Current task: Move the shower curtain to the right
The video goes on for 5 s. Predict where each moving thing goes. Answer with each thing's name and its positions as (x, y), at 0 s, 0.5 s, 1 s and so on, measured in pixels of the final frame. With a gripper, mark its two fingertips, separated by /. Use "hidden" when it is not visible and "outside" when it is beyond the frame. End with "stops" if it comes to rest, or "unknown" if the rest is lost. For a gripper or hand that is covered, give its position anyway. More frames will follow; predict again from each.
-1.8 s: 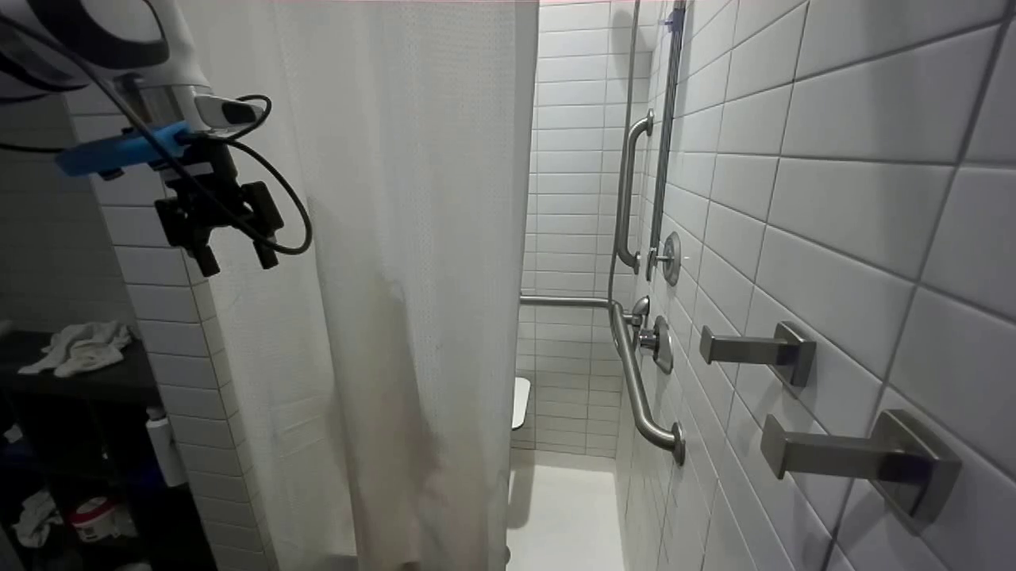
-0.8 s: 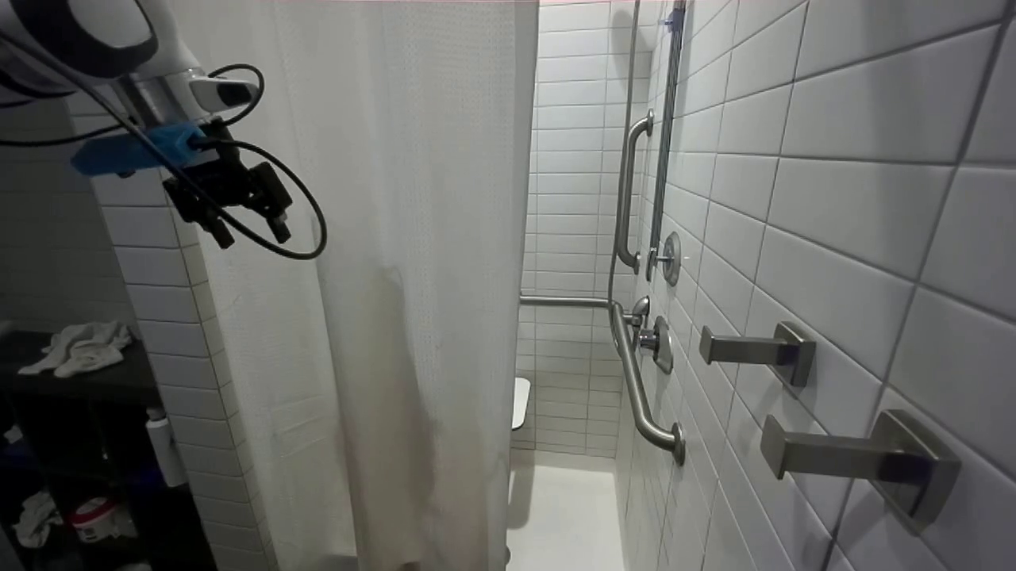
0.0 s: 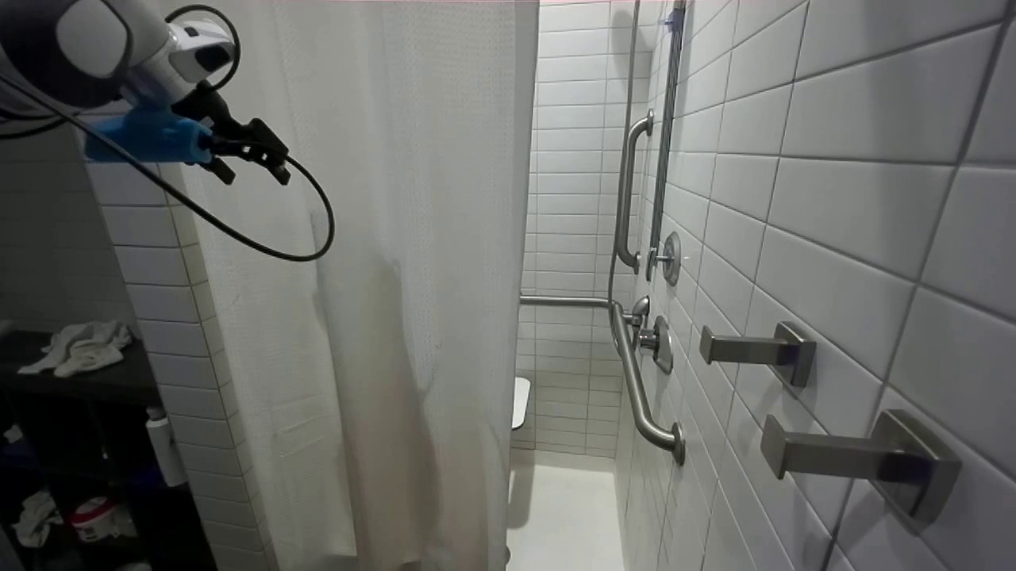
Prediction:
black robot gripper: (229, 181)/(286, 181) (203, 140)/(262, 142) (170, 96)/(233, 101) (151, 61)/(214, 68) outside outside outside outside outside outside outside

